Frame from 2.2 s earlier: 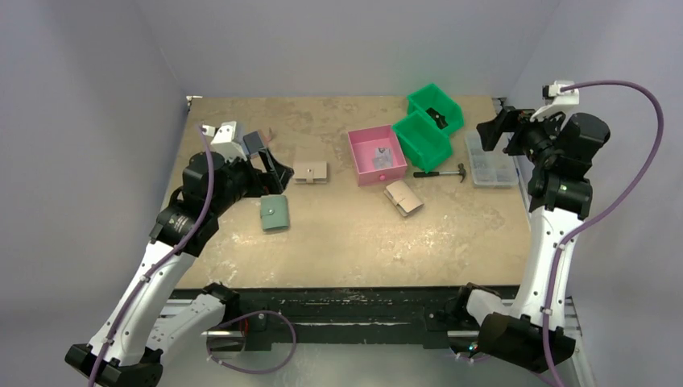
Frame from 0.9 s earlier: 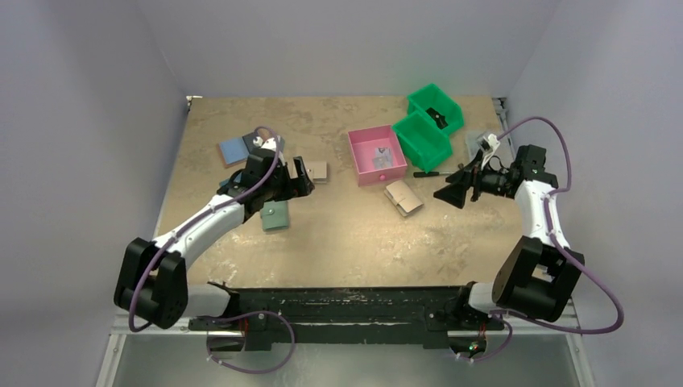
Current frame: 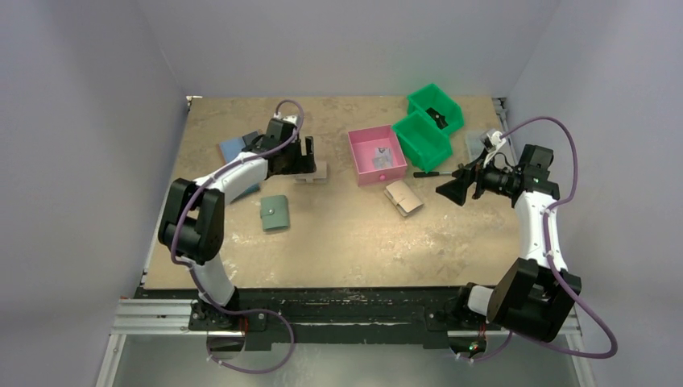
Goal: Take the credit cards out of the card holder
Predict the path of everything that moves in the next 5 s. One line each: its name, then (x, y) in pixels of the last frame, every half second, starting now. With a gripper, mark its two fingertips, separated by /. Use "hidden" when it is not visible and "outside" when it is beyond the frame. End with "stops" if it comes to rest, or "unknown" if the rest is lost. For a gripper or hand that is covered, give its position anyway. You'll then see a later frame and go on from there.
beige card holder: (311, 172) (311, 172) (312, 173) (317, 193) (339, 225) (352, 240) (358, 244) (359, 244) (359, 244) (355, 245) (351, 246)
robot's left gripper: (290, 170)/(314, 169) (285, 169)/(298, 167) (301, 170)/(303, 170) (300, 191)/(301, 190) (326, 234)/(327, 233) (343, 244)/(346, 242) (327, 248)/(353, 249) (329, 212)/(350, 226) (337, 226)/(351, 236) (343, 234)/(350, 238) (341, 243)/(342, 243)
robot's right gripper: (437, 188)/(453, 173) (437, 188)/(453, 173) (437, 188)/(453, 173) (436, 189)/(452, 174) (431, 191)/(446, 175) (425, 195)/(439, 179) (421, 199)/(434, 180) (414, 226)/(419, 196) (410, 235)/(412, 204) (411, 235)/(412, 204) (406, 238)/(406, 207)

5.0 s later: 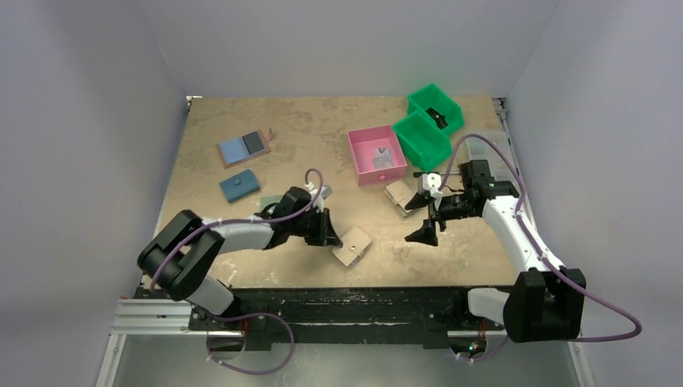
beige card holder: (351, 246) (360, 244) (364, 241) stops
robot's left gripper: (340, 244)/(341, 244) (352, 244)/(354, 243) (338, 244)/(356, 239) (345, 246)/(356, 243) (352, 247)/(355, 246) (352, 246)/(353, 245) (350, 246)/(351, 246) (349, 246)/(351, 246) (353, 247)/(354, 246) (352, 247)/(353, 246) (348, 247)/(349, 246)
robot's right gripper: (405, 238)/(405, 208) (379, 236)/(381, 215) (367, 243)/(368, 232) (364, 244)/(365, 234) (365, 240)/(366, 234) (365, 236)/(365, 236) (378, 229)/(378, 228) (373, 240)/(373, 234) (365, 245)/(366, 232) (365, 236)/(365, 235) (372, 230)/(372, 229)

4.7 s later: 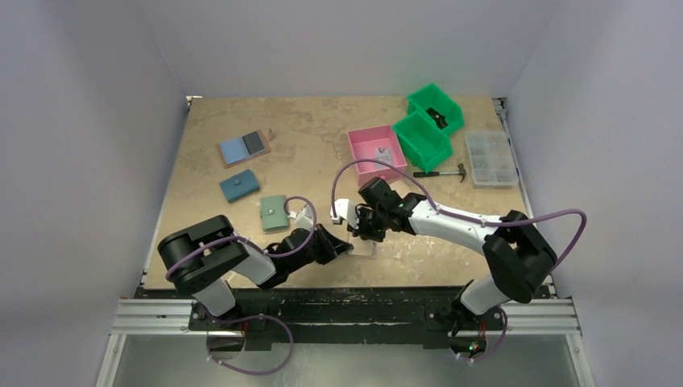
beige card holder: (363, 238) (360, 238) (359, 237) (359, 237) (359, 237) hidden hidden hidden (347, 234) stops
robot's left gripper: (350, 246)/(351, 245) (347, 247)/(348, 246) (336, 240)/(348, 236) (323, 234)/(343, 231) (349, 232)/(376, 234) (354, 244)/(375, 249) (361, 244)/(370, 246) (346, 242)/(347, 242) (343, 235)/(344, 234) stops
robot's right gripper: (364, 235)/(364, 234) (376, 228)/(376, 227) (376, 236)/(379, 225) (377, 229)/(382, 220) (383, 219)/(387, 212) (387, 213)/(392, 207) (388, 213)/(393, 207) (383, 220)/(389, 210) (363, 237)/(367, 221) (354, 236)/(359, 219) (358, 223)/(360, 219)

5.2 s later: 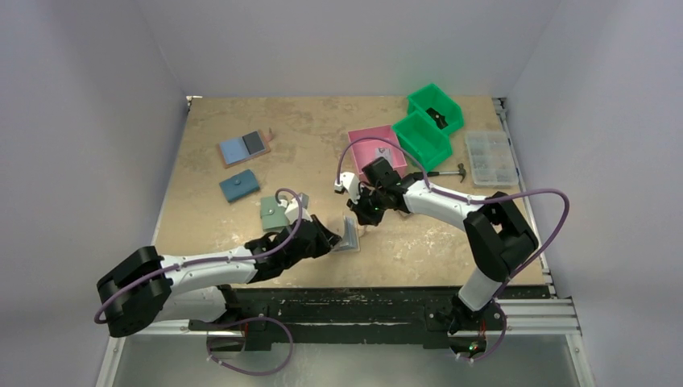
robot's left gripper: (337, 237)/(339, 237) (323, 238)/(324, 237) (316, 235)/(317, 235) (320, 236)/(321, 235) (322, 236)/(323, 235) (319, 237)/(320, 237) (312, 242)/(313, 242) (304, 244)/(311, 242) (314, 222)/(333, 220) (345, 226)/(364, 224) (334, 235)/(355, 233)
robot's right gripper: (361, 221)/(361, 221) (368, 218)/(368, 217) (367, 228)/(370, 216) (363, 243)/(352, 219) (357, 246)/(351, 237) (361, 238)/(360, 238) (379, 234)/(379, 233) (380, 238)/(378, 232) (377, 234)/(372, 220) (388, 216)/(389, 209) (388, 216)/(389, 211)

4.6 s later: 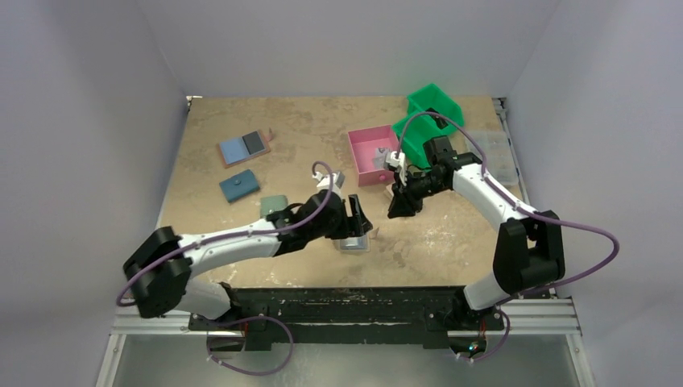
robot's left gripper: (349, 227)/(370, 225) (334, 236)/(356, 234) (339, 237)/(362, 236) (341, 237)/(351, 236) (337, 243)/(344, 241) (333, 244)/(338, 242) (332, 245)/(337, 243) (331, 244)/(336, 242) (319, 244)/(328, 242) stops
robot's right gripper: (388, 216)/(389, 210) (388, 216)/(389, 211) (388, 217)/(389, 212) (384, 223)/(385, 218) (367, 237)/(367, 233) (359, 233)/(360, 230) (356, 235)/(359, 232) (355, 237)/(358, 234) (354, 239)/(357, 236) (346, 240)/(348, 237) (334, 243)/(336, 239)

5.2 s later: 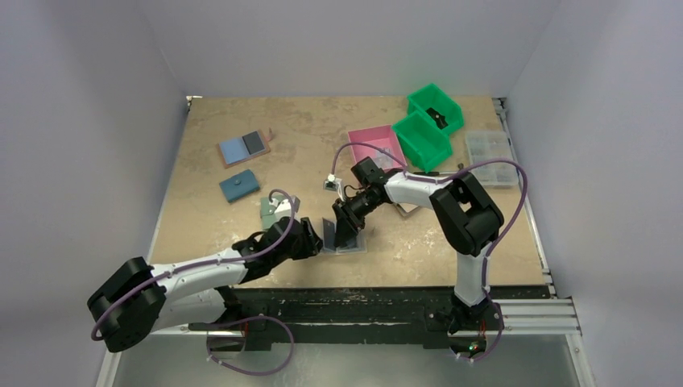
robot's left gripper: (312, 244)/(322, 242) (308, 239)/(319, 238) (316, 241)/(327, 239) (312, 240)/(323, 238) (315, 239)/(323, 237) (315, 239)/(325, 237) (322, 239)/(325, 239) (323, 241)/(324, 240) (329, 232)/(329, 232) (330, 228)/(330, 228) (331, 226)/(331, 226)
robot's right gripper: (334, 244)/(336, 241) (336, 243)/(338, 239) (338, 243)/(340, 239) (338, 243)/(340, 238) (338, 243)/(340, 239) (338, 243)/(340, 239) (339, 243)/(340, 239) (340, 242)/(341, 238) (343, 228)/(343, 224) stops

